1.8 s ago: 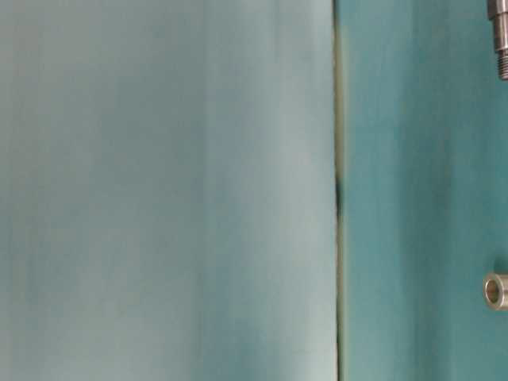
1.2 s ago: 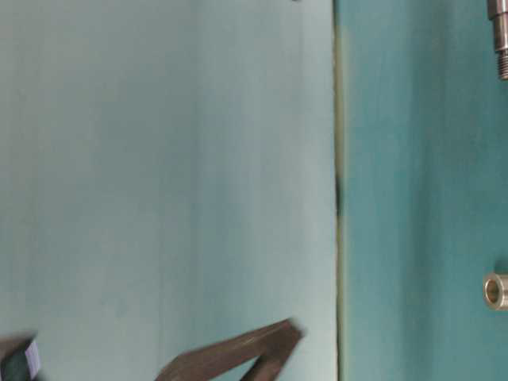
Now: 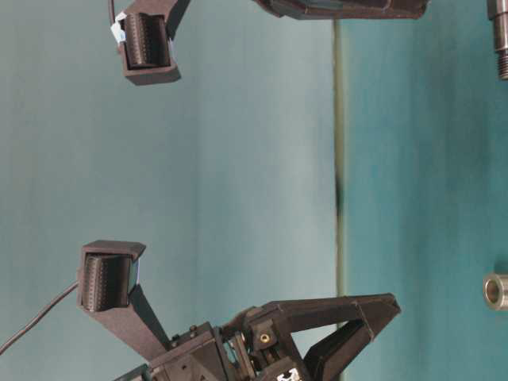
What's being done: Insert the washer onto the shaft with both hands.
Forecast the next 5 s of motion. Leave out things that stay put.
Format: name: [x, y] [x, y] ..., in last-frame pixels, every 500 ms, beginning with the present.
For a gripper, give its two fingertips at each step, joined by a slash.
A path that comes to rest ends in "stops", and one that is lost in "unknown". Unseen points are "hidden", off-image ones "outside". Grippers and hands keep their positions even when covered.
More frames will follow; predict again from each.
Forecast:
left gripper: [399, 309]/[393, 298] [437, 320]/[398, 300] [497, 313]/[449, 295] [506, 304]/[468, 288] [506, 301]/[486, 284] [506, 299]/[489, 283] [506, 299]/[489, 283] [506, 299]/[489, 283] [506, 299]/[492, 284] [506, 298]/[497, 285] [506, 297]/[501, 287]
right gripper: [429, 2]/[422, 12] [446, 0]/[403, 21] [478, 0]/[429, 19] [506, 0]/[463, 21] [506, 0]/[470, 18] [506, 0]/[477, 17] [506, 0]/[489, 20] [506, 0]/[490, 20] [506, 0]/[491, 20] [506, 2]/[496, 18] [506, 4]/[500, 15]

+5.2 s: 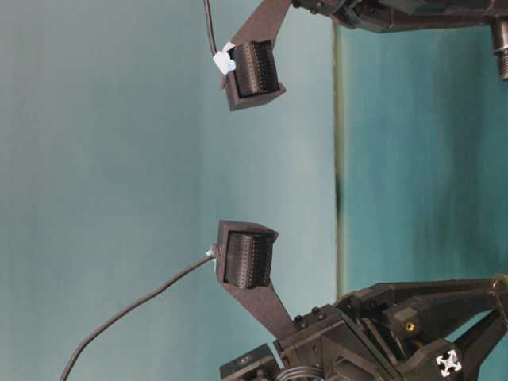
threaded steel shaft: [502, 25] [499, 28] [499, 28] [474, 51] [427, 61] [414, 58] [423, 70] [431, 83] [426, 97] [418, 112] [410, 127]
metal ring washer: [503, 291] [503, 291] [503, 291] [461, 288] [405, 284] [368, 268] [367, 247] [366, 227] [370, 204] [374, 182] [381, 164]
left gripper: [506, 297]/[503, 287] [506, 297]/[503, 287] [506, 297]/[502, 287] [480, 295]/[465, 285] [421, 291]/[407, 281] [383, 274]/[369, 266] [381, 251]/[368, 246] [379, 229]/[367, 225] [383, 205]/[371, 204] [388, 180]/[375, 182] [395, 161]/[382, 165]
right gripper: [506, 5]/[502, 14] [506, 6]/[500, 16] [506, 6]/[500, 16] [491, 27]/[478, 35] [455, 34]/[437, 39] [445, 31]/[427, 35] [454, 44]/[437, 48] [464, 58]/[447, 61] [459, 75]/[442, 77] [451, 93]/[433, 93] [444, 109]/[426, 108]

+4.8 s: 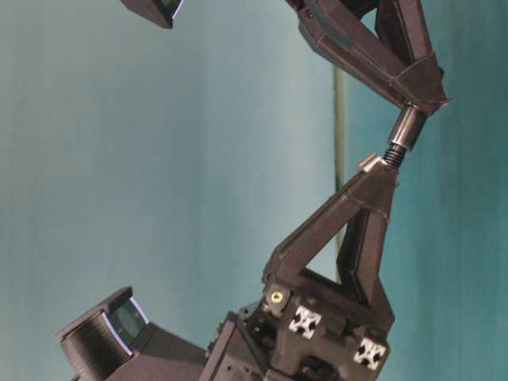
threaded steel shaft: [413, 121] [408, 133] [407, 134] [406, 134] [407, 134] stops
metal ring washer: [377, 168] [386, 158] [393, 149] [399, 139] [406, 131] [408, 132] stops
left gripper: [391, 166]/[378, 170] [401, 154]/[386, 158] [407, 144]/[393, 149] [415, 134]/[400, 140] [417, 129]/[405, 134] [397, 143]/[403, 142] [378, 157]/[401, 150] [364, 188]/[388, 176] [359, 242]/[363, 225] [354, 296]/[337, 275] [352, 315]/[329, 292]
right gripper: [446, 103]/[429, 102] [442, 115]/[424, 113] stops

